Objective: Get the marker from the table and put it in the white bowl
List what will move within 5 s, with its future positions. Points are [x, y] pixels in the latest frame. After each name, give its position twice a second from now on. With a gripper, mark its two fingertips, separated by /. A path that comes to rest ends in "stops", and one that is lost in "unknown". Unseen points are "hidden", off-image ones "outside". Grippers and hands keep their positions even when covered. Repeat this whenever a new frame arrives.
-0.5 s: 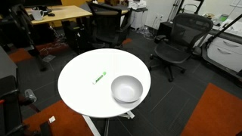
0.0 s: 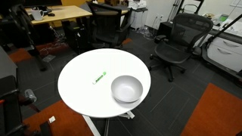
gripper: [39, 53]/[37, 38] [56, 62]/[50, 52] [84, 72]/[72, 66] [96, 72]/[84, 66] [96, 72]/[84, 67] [100, 73]/[87, 68] [104, 77]/[91, 73] [104, 79]/[92, 74] [106, 79]/[95, 75] [105, 79]/[100, 77] [104, 77]/[102, 76]

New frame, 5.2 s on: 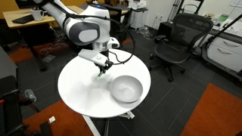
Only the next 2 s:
green and white marker: [102, 72] [104, 63] [112, 69] [121, 75] [127, 80]
gripper: [104, 72]/[102, 71] [108, 62]/[105, 61] [121, 64]/[118, 61] [129, 75]/[127, 72] [131, 84]/[129, 80]

